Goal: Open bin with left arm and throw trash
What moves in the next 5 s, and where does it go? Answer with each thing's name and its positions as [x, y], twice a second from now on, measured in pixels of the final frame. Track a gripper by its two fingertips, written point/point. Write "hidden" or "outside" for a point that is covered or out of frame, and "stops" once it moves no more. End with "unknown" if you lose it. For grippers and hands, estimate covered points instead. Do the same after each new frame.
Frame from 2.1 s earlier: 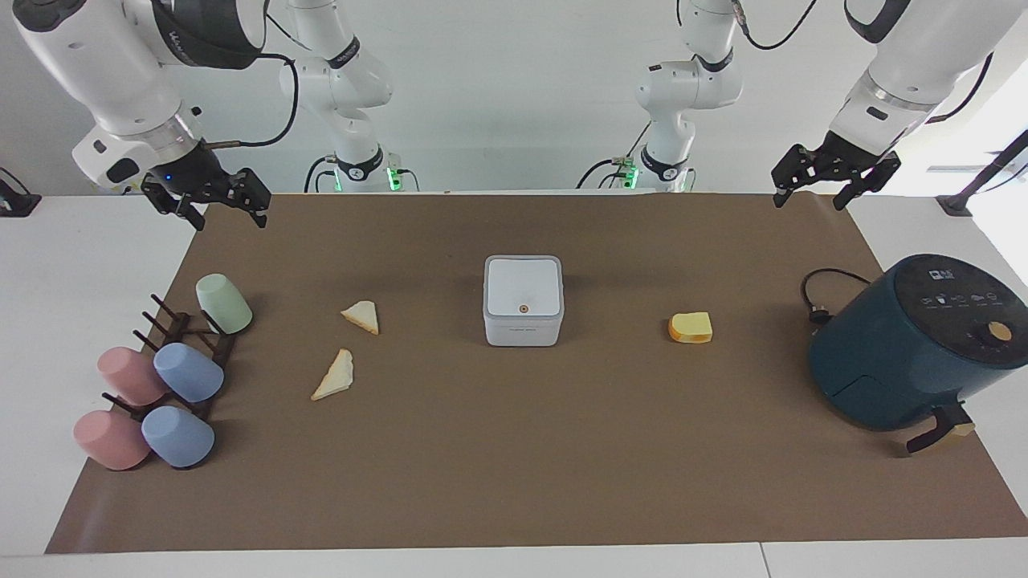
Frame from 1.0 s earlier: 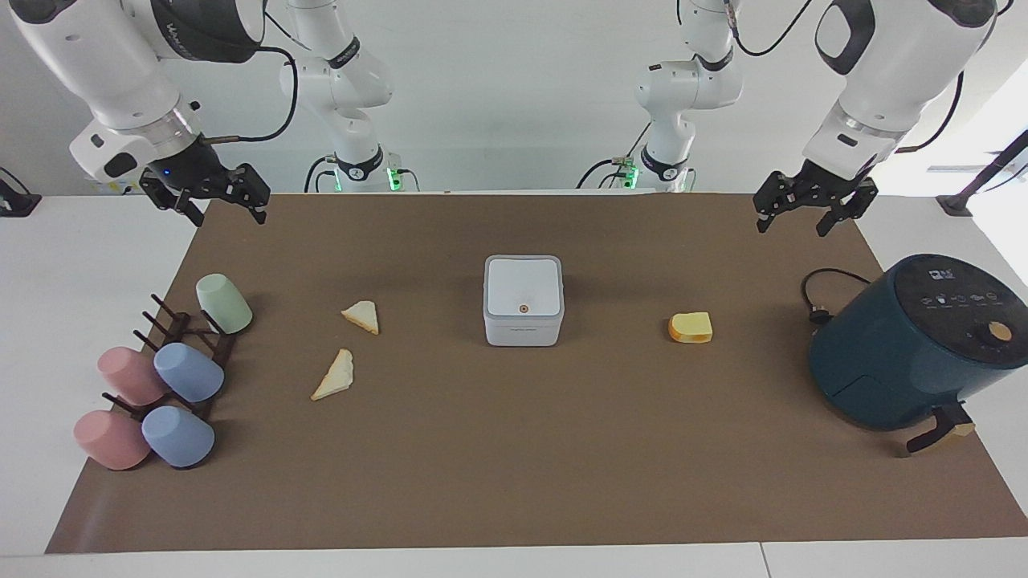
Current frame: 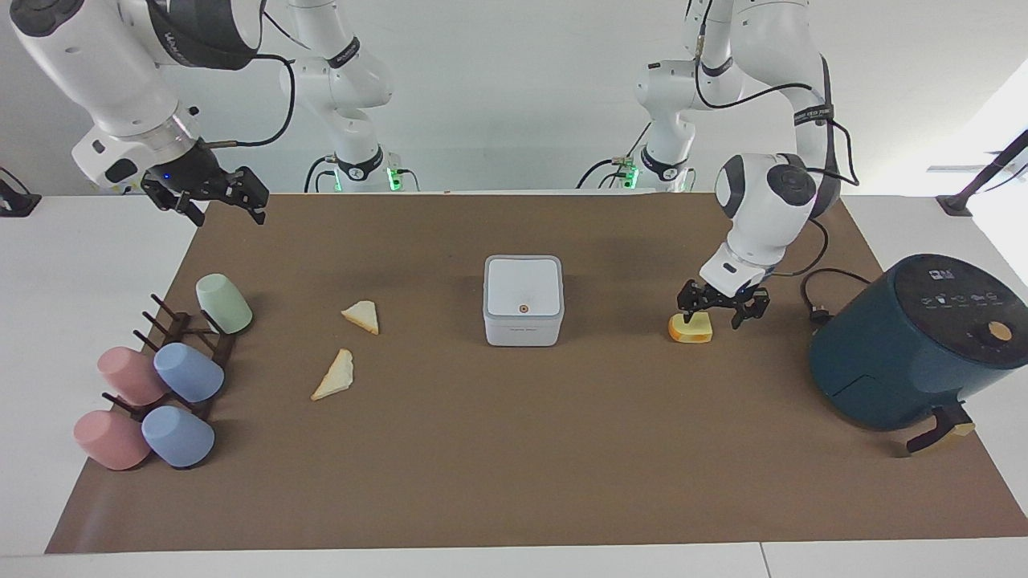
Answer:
yellow bread chunk: [691, 328] [691, 328] [691, 328] [691, 328] [691, 328] [691, 328] [691, 328] [691, 328] [690, 328] [686, 322] [679, 293]
robot's left gripper: [689, 322]/[734, 327] [675, 321]/[719, 325] [575, 308]/[600, 307] [535, 320]/[536, 320] [526, 310]/[526, 311] [582, 259]/[591, 258] [652, 282]/[699, 282] [670, 324]/[714, 327] [676, 333]/[706, 336] [693, 329]/[699, 329] [672, 297]/[679, 297]
robot's right gripper: [203, 222]/[259, 220] [210, 221]/[266, 219] [218, 231]/[274, 228] [224, 230]/[280, 227] [224, 230]/[280, 226] [263, 274]/[316, 267] [330, 324]/[375, 315] [355, 327]/[392, 317] [355, 329]/[385, 320] [365, 327]/[376, 323] [363, 320]/[374, 318]

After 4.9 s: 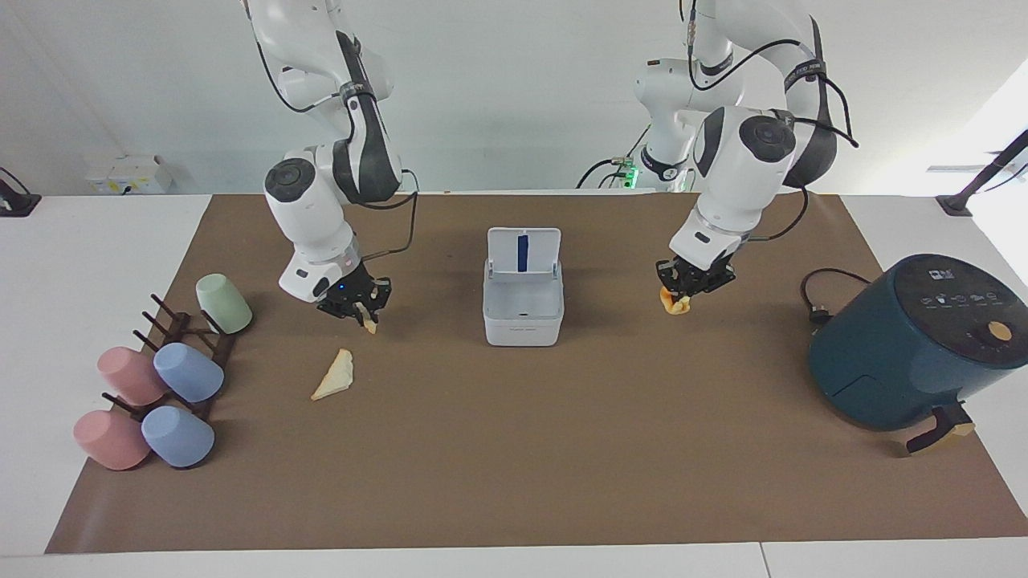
small triangular bread piece: [366, 316] [382, 321] [499, 299] [530, 291] [524, 300] stops
long triangular bread piece: [336, 376] [336, 376] [336, 376] [336, 376] [336, 376] [336, 376] [336, 376] [336, 376] [336, 376] [337, 377] [397, 352]
yellow bread chunk: [675, 299] [692, 276] [696, 271] [696, 270] [687, 272] [599, 284] [545, 285] [526, 306] stops
robot's left gripper: [677, 302]/[684, 302] [696, 277]/[703, 277] [701, 271]/[708, 271] [699, 271]/[706, 271] [696, 273]/[703, 273] [597, 286]/[604, 287] [522, 285]/[543, 287] [519, 274]/[566, 278] [598, 283]/[646, 283] [715, 266]/[767, 266] [762, 227]/[818, 228]
robot's right gripper: [364, 323]/[375, 321] [385, 324]/[391, 323] [510, 301]/[516, 301] [529, 301]/[540, 301] [501, 295]/[540, 297] [382, 343]/[424, 338] [338, 345]/[371, 344] [342, 350]/[374, 348] [329, 357]/[360, 356] [343, 360]/[350, 360] [359, 347]/[363, 347]

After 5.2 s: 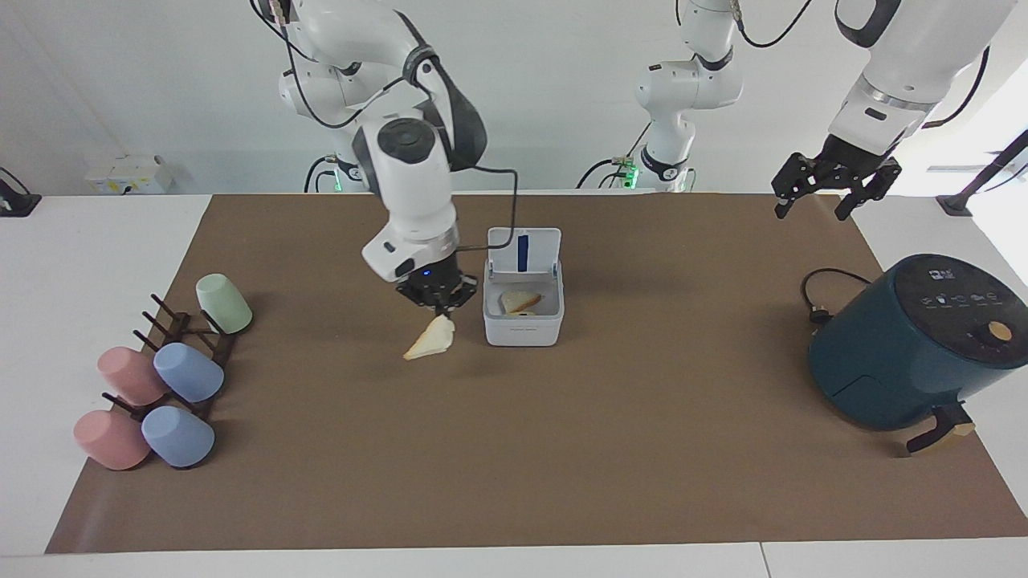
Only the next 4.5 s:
long triangular bread piece: [432, 337] [501, 307] [513, 301] [520, 300] [526, 299] [523, 302] stops
robot's right gripper: [439, 318]/[444, 318] [522, 287]/[527, 288] [530, 283]/[534, 284] [541, 286]/[544, 288] [551, 287]/[553, 290] [546, 275]/[559, 298] [456, 292]/[491, 314] [303, 246]/[355, 255] [237, 194]/[291, 200] [222, 205]/[276, 210]

